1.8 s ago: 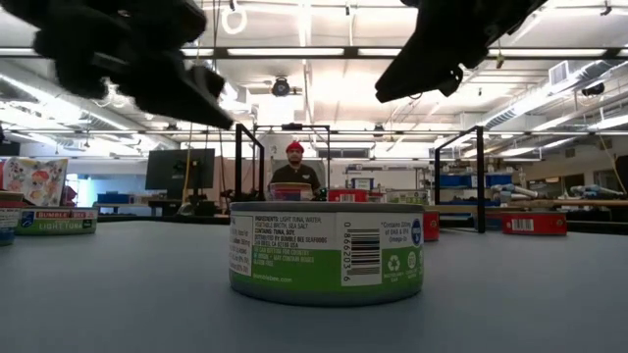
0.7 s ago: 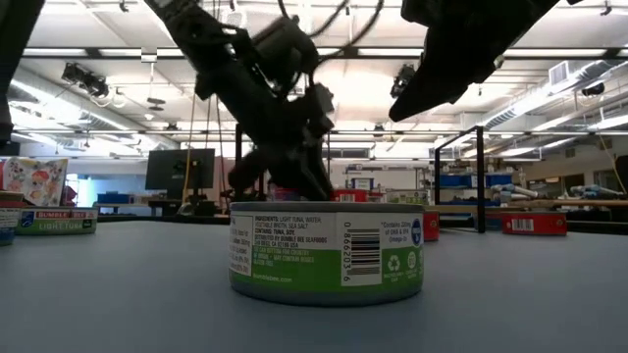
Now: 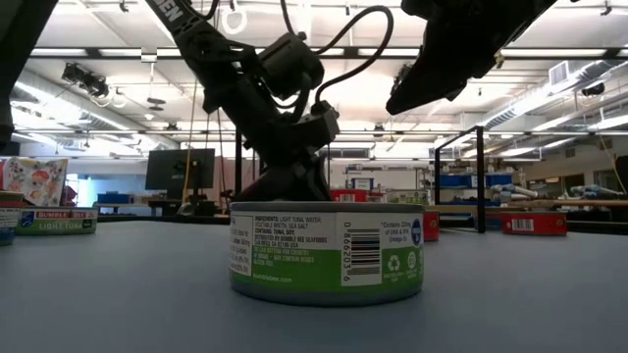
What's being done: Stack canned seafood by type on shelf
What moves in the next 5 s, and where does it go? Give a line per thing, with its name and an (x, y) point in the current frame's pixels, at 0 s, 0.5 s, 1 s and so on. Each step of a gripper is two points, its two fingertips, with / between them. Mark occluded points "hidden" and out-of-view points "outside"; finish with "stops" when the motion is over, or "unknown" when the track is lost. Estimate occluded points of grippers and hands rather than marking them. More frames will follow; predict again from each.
robot's left gripper: (333, 211)/(330, 215) (332, 213)/(332, 213) (305, 224)/(305, 224) (291, 207)/(291, 208) (258, 183)/(258, 183) (251, 154)/(251, 154) (252, 148)/(252, 148) (249, 146)/(249, 146) (246, 149)/(246, 149) (229, 148)/(228, 148) (217, 154)/(217, 154)
robot's right gripper: (390, 109)/(389, 112) (389, 108)/(388, 111) (390, 108)/(389, 111) (392, 103)/(392, 107) (363, 80)/(365, 88) (361, 84)/(355, 87) (371, 81)/(352, 82) (363, 83)/(343, 80) (328, 126)/(303, 116) (339, 182)/(301, 163) (339, 191)/(303, 177)

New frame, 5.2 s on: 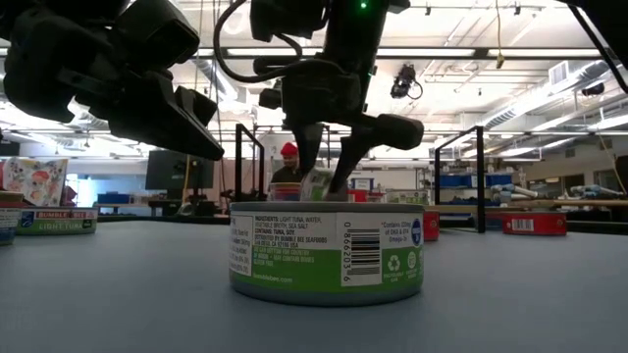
green and white tuna can: (315, 199) (321, 187) (355, 138) (384, 109) (391, 153) (398, 160) (400, 164) (405, 169) (408, 174) (408, 176) (408, 179)
robot's left gripper: (217, 154)/(217, 154) (219, 154)/(219, 154) (230, 141)/(230, 141) stops
robot's right gripper: (336, 191)/(307, 181) (327, 179)/(307, 169) (351, 87)/(344, 75) (386, 103)/(384, 92) (391, 150)/(390, 138) (395, 156)/(394, 145) (396, 159)/(396, 149) (401, 165)/(400, 155) (407, 173)/(406, 160) (412, 180)/(410, 164) (410, 181)/(410, 164)

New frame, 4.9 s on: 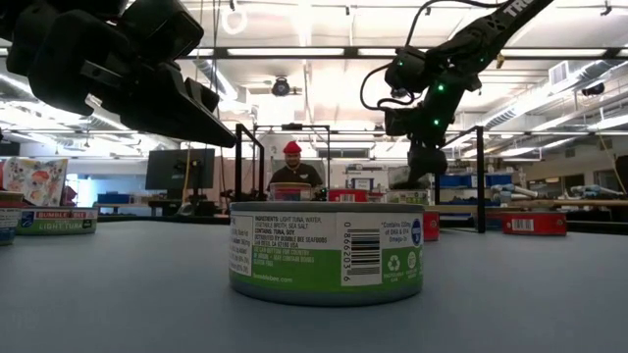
robot's left gripper: (231, 141)/(231, 141) (229, 145)/(228, 145) (227, 142)/(227, 142) (222, 133)/(222, 133) (193, 98)/(193, 98) (115, 117)/(114, 116) outside outside outside outside outside
robot's right gripper: (410, 181)/(410, 164) (406, 178)/(406, 163) (377, 136)/(379, 129) (335, 127)/(336, 127) (325, 125)/(325, 125) (331, 108)/(331, 108) (341, 106)/(341, 106) stops

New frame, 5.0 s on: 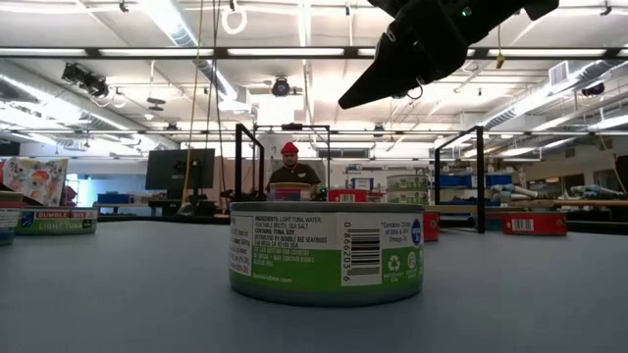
red tuna can: hidden hidden hidden hidden (19, 236) (108, 232) (166, 229) (173, 229) (178, 229) (178, 229) (185, 229)
robot's left gripper: outside outside outside outside (35, 222)/(34, 222) (165, 210)/(164, 210) (228, 204)/(228, 204) (206, 164)/(206, 164) (94, 162)/(83, 163) (148, 192)/(124, 201) (149, 225)/(128, 234)
robot's right gripper: (341, 106)/(341, 106) (341, 106)/(341, 106) (343, 109)/(343, 109) (344, 109)/(344, 109) (344, 110)/(344, 110) (345, 111)/(345, 111) (350, 117)/(350, 117) stops

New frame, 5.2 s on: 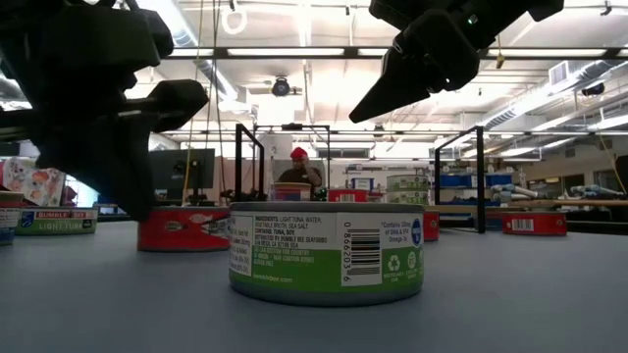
red tuna can: (189, 229) (183, 186) (192, 160) (202, 186) (216, 220) (227, 231) (227, 231) (227, 231) (232, 230) stops
robot's left gripper: (147, 225)/(142, 228) (153, 165)/(153, 165) (185, 91)/(185, 90) (200, 138)/(200, 138) (218, 139)/(217, 139) (189, 177)/(181, 173) (181, 195)/(162, 201) (182, 206)/(161, 215) (185, 214)/(171, 220) (188, 192)/(187, 193) (183, 195)/(169, 200)

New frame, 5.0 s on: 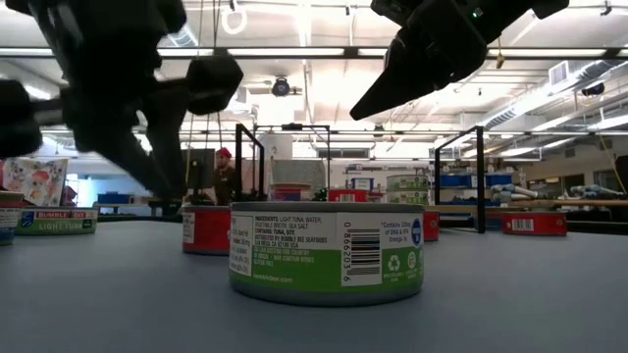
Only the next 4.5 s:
red tuna can: (235, 230) (241, 229) (246, 227) (229, 195) (242, 191) (251, 230) (251, 230) (255, 230) (258, 229) (262, 228)
robot's left gripper: (183, 195)/(169, 200) (198, 213)/(180, 222) (201, 214)/(200, 214) (209, 144)/(209, 144) (242, 130)/(242, 130) (259, 136)/(259, 136) (241, 174)/(241, 174) (222, 135)/(222, 135) (231, 134)/(231, 134) (234, 136)/(234, 136)
robot's right gripper: (353, 117)/(353, 117) (353, 117)/(353, 117) (353, 117)/(353, 117) (353, 116)/(353, 116) (354, 116)/(354, 116) (354, 116)/(354, 116) (347, 129)/(346, 129) (304, 149)/(300, 150) (309, 215)/(298, 208) (309, 223)/(303, 219)

